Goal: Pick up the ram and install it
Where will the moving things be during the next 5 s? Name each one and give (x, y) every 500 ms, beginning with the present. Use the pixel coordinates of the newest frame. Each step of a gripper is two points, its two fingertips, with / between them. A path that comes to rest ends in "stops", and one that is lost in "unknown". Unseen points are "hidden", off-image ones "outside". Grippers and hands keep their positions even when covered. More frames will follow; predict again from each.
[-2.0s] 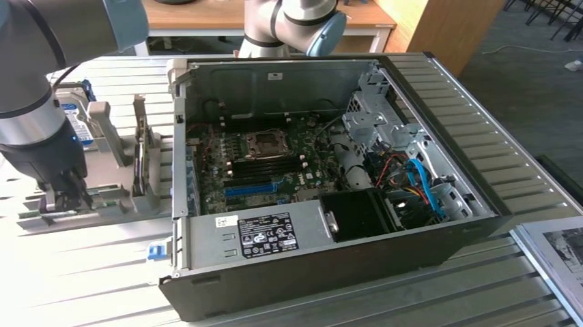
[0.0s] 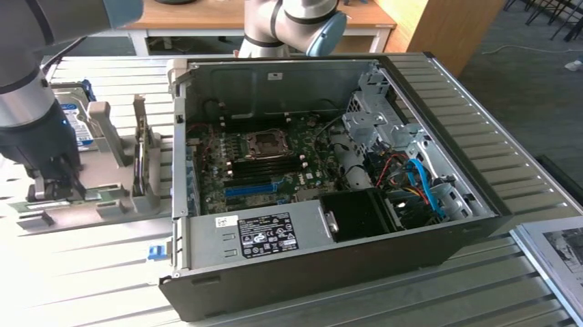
green RAM stick: (60, 200) (56, 196) (52, 193) (49, 189) (46, 185) (43, 181) (39, 176) (36, 172) (33, 168) (29, 164) (25, 160)
black robot gripper: (76, 200)/(77, 195) (72, 196)/(73, 191) (69, 192)/(70, 187) (66, 188)/(67, 184) (62, 184)/(63, 180) (59, 180)/(60, 175) (56, 175)/(57, 171) (52, 171)/(53, 166) (49, 166)/(50, 162) (46, 162)/(47, 158) (43, 158)/(43, 154)

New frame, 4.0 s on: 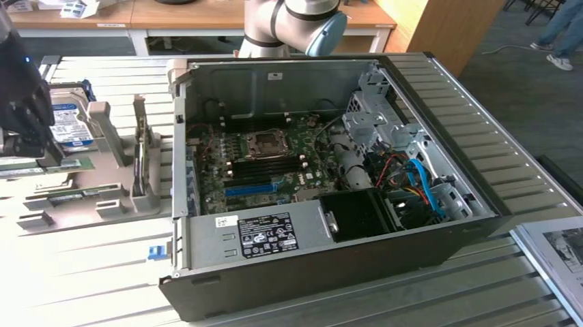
green RAM stick: (33, 168) (29, 164) (25, 160) (21, 155) (16, 149) (11, 141) (7, 135) (3, 131) (1, 127) (0, 123) (0, 122)
black robot gripper: (49, 166)/(50, 162) (46, 162)/(47, 158) (43, 158)/(43, 154) (39, 153)/(40, 149) (34, 148)/(35, 144) (29, 139)/(30, 134) (24, 132)/(25, 128) (20, 127)/(21, 123) (17, 123)/(18, 118) (14, 118)/(15, 114) (13, 117)/(14, 113)

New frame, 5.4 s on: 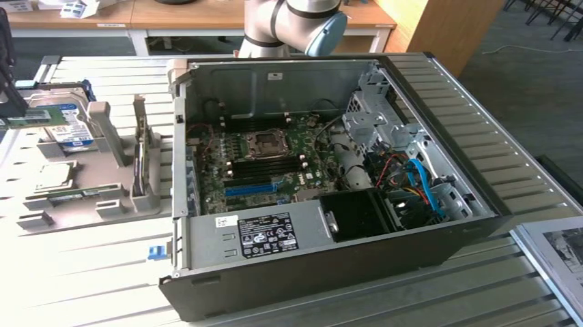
green RAM stick: (0, 122) (4, 120) (10, 119) (20, 118) (32, 117) (44, 116) (52, 116) (61, 116) (70, 115) (80, 114) (86, 114)
black robot gripper: (13, 117)/(14, 113) (19, 116)/(20, 111) (27, 115)/(28, 111) (38, 115)/(39, 110) (50, 114)/(51, 109) (63, 114)/(64, 109) (73, 113)/(74, 108) (82, 112)/(83, 108) (92, 111)/(93, 107) (101, 111)/(102, 106) (109, 111)/(110, 106)

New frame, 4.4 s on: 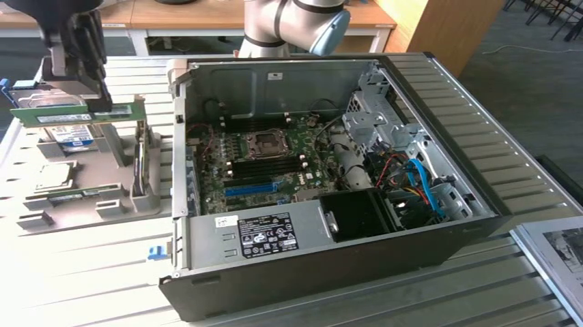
green RAM stick: (78, 114) (85, 114) (94, 113) (102, 113) (111, 113) (120, 112) (132, 112) (143, 111) (154, 110) (167, 109) (178, 109)
black robot gripper: (99, 111)/(100, 106) (107, 111)/(108, 106) (116, 111)/(117, 106) (123, 110)/(124, 105) (132, 109)/(132, 105) (141, 109)/(142, 104) (152, 108)/(153, 104) (163, 107)/(164, 103) (175, 107)/(176, 102) (187, 106)/(188, 102) (198, 106)/(199, 101)

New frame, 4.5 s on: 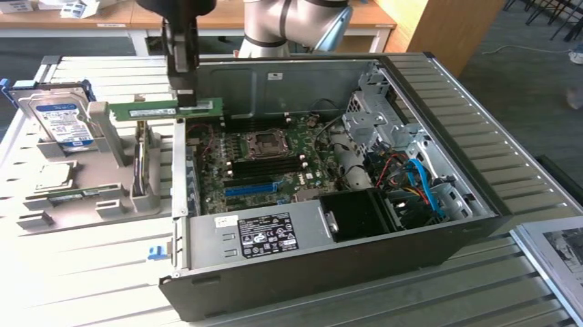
green RAM stick: (167, 109) (178, 109) (190, 108) (202, 108) (214, 107) (226, 106) (236, 105) (245, 105) (254, 105) (261, 104) (268, 103)
black robot gripper: (187, 106)/(188, 102) (198, 106)/(199, 101) (210, 105)/(211, 100) (222, 104)/(222, 100) (234, 103)/(234, 99) (247, 103)/(247, 98) (257, 102)/(257, 98) (266, 102)/(266, 97) (275, 101)/(275, 96) (282, 101)/(282, 96) (289, 100)/(289, 96)

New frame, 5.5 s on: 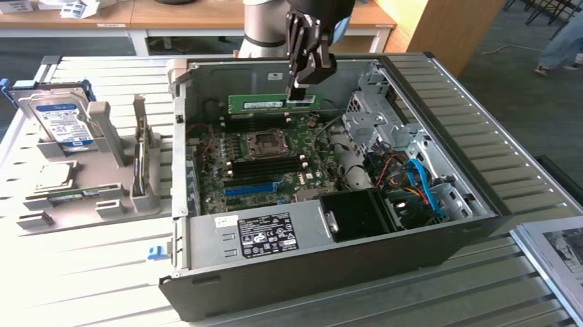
green RAM stick: (274, 103) (274, 103) (274, 105) (274, 109) (274, 113) (274, 117) (274, 120) (274, 123) (274, 126) stops
black robot gripper: (296, 100)/(295, 95) (296, 100)/(295, 96) (296, 103)/(295, 98) (295, 106)/(294, 102) (295, 110)/(294, 106) (294, 114)/(293, 110) (294, 118)/(293, 113) (293, 121)/(293, 117) (293, 124)/(292, 120) stops

